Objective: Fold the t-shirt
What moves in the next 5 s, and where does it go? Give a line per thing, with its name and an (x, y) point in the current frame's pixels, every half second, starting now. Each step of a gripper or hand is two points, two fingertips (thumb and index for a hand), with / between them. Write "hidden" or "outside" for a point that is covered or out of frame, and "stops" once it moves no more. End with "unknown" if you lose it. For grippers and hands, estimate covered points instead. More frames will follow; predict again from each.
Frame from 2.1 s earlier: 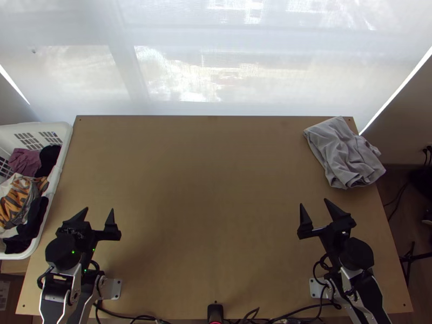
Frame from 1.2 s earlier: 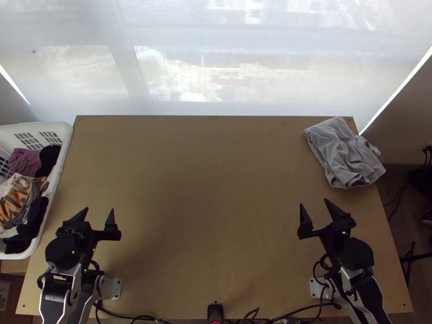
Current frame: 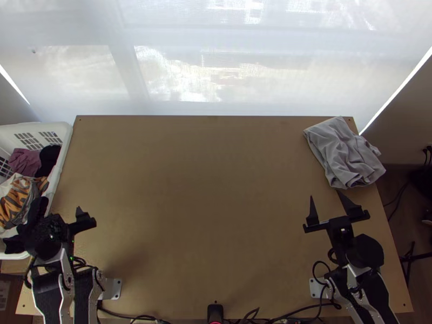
white t-shirt with orange print: (18, 201) (18, 201) (18, 201) (18, 201) (18, 200) (18, 193) (18, 166) (18, 138) (64, 130) (133, 155) (165, 180)
robot's left gripper: (53, 214)/(81, 206) (33, 195)/(60, 183) (4, 180)/(31, 169) outside/(15, 177) (1, 199)/(21, 188) (21, 192)/(22, 192) (5, 167)/(5, 166) outside outside (104, 117)/(104, 117) (153, 168)/(153, 168)
robot's right gripper: (309, 195)/(336, 187) (310, 166)/(342, 158) (312, 173)/(344, 162) (318, 180)/(349, 168) (322, 188)/(353, 176) (330, 192)/(362, 182) (334, 193)/(366, 184) (337, 196)/(371, 187) (345, 206)/(380, 198) (354, 216)/(391, 211) (358, 223)/(396, 220)

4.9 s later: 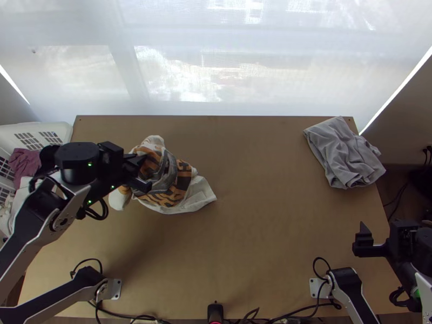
white t-shirt with orange print: (164, 178) (169, 185) (169, 186) (167, 187) (166, 187) (165, 187) (165, 187) (165, 187) (174, 183) (185, 178) (204, 175)
robot's left gripper: (148, 159)/(148, 159) (163, 204)/(165, 206) (128, 199)/(147, 213) (102, 186)/(126, 193) (97, 185)/(122, 189) (97, 186)/(122, 190) (97, 190)/(122, 193) (98, 191)/(122, 194) (111, 186)/(117, 186) (118, 180)/(119, 181) (128, 186)/(137, 189)
robot's right gripper: (358, 222)/(396, 219) (356, 224)/(393, 221) (325, 195)/(357, 185) (266, 183)/(289, 165) (224, 190)/(241, 170) (198, 201)/(212, 182) (191, 212)/(204, 192) (195, 204)/(197, 202) (210, 185)/(210, 185) (225, 161)/(225, 161) (235, 116)/(235, 116)

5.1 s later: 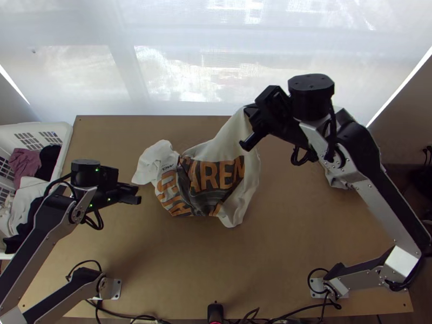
white t-shirt with orange print: (209, 174) (238, 155) (249, 148) (266, 159) (265, 170) (262, 176) (261, 176) (256, 172) (236, 155) (218, 144) (212, 157)
robot's left gripper: (130, 187)/(140, 190) (136, 191)/(154, 198) (158, 186)/(175, 196) (174, 160)/(192, 169) (190, 155)/(208, 163) (184, 173)/(201, 181) (190, 180)/(193, 182) (177, 155)/(177, 155) (129, 123)/(129, 123) (58, 102)/(58, 102) (26, 108)/(26, 108)
robot's right gripper: (241, 106)/(241, 106) (274, 61)/(274, 61) (287, 54)/(287, 54) (325, 49)/(325, 49) (314, 100)/(314, 100) (315, 105)/(315, 105) (317, 106)/(317, 106) (322, 101)/(322, 101) (331, 75)/(331, 75) (371, 47)/(371, 47) (406, 44)/(406, 44)

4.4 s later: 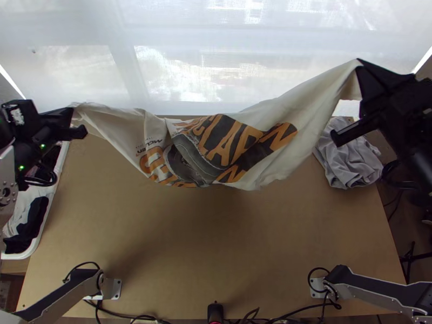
white t-shirt with orange print: (219, 141) (213, 154) (207, 167) (204, 174) (203, 178) (203, 182) (202, 182) (201, 184) (201, 184) (201, 180) (202, 169)
robot's left gripper: (72, 108)/(72, 108) (19, 100)/(19, 100) (69, 122)/(69, 122) (114, 138)/(114, 138) (126, 146)/(126, 146) (126, 148)/(126, 148) (124, 151)/(124, 151) (120, 160)/(120, 160) (119, 161)/(119, 161) (116, 161)/(116, 161) (111, 156)/(111, 156)
robot's right gripper: (358, 54)/(358, 54) (415, 38)/(415, 38) (326, 81)/(326, 81) (284, 104)/(284, 104) (263, 130)/(278, 119) (232, 163)/(253, 143) (192, 213)/(204, 186) (169, 237)/(176, 210) (167, 239)/(173, 220) (174, 211)/(174, 211) (222, 168)/(222, 167)

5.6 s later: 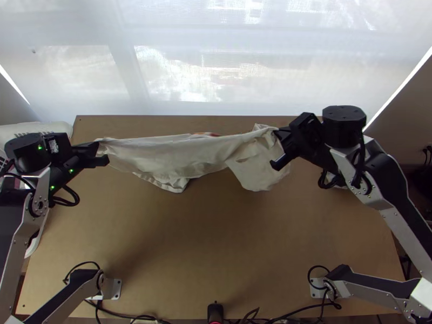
white t-shirt with orange print: (199, 157) (186, 139) (193, 127) (204, 126) (213, 146) (214, 169) (211, 187) (210, 185) (209, 177) (209, 171) (209, 172)
robot's left gripper: (99, 143)/(99, 143) (67, 110)/(67, 110) (11, 78)/(11, 78) outside outside (49, 145)/(49, 145) (116, 140)/(116, 140) (138, 126)/(138, 126) (137, 113)/(137, 113) (144, 111)/(144, 111) (143, 114)/(157, 114)
robot's right gripper: (273, 129)/(273, 129) (308, 93)/(308, 92) (363, 42)/(364, 42) (423, 13)/(424, 12) outside (406, 99)/(407, 99) (299, 108)/(299, 107) (283, 97)/(283, 97) (272, 91)/(272, 91) (265, 99)/(265, 99) (257, 102)/(275, 95)

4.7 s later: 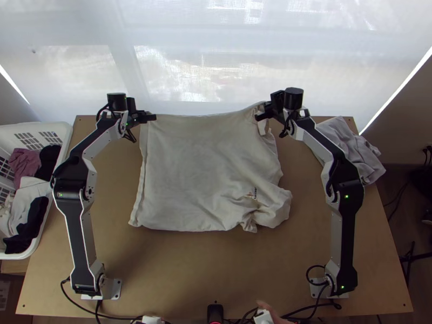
human hand: (256, 320)/(257, 302) (265, 323)/(268, 307) outside outside outside outside outside outside outside outside outside
robot's left gripper: (147, 113)/(147, 113) (138, 115)/(155, 114) (120, 164)/(138, 166) (120, 209)/(137, 213) (127, 220)/(141, 224) (138, 219)/(138, 219) (138, 214)/(138, 214) (136, 210)/(136, 210) (134, 209)/(134, 209) (132, 208)/(132, 208) (123, 208)/(123, 208)
robot's right gripper: (263, 101)/(265, 100) (260, 99)/(280, 93) (269, 107)/(292, 101) (276, 138)/(301, 128) (272, 174)/(295, 160) (263, 206)/(283, 187) (257, 237)/(270, 214) (245, 242)/(254, 220) (242, 233)/(246, 224) (255, 218)/(255, 217) (265, 234)/(265, 233)

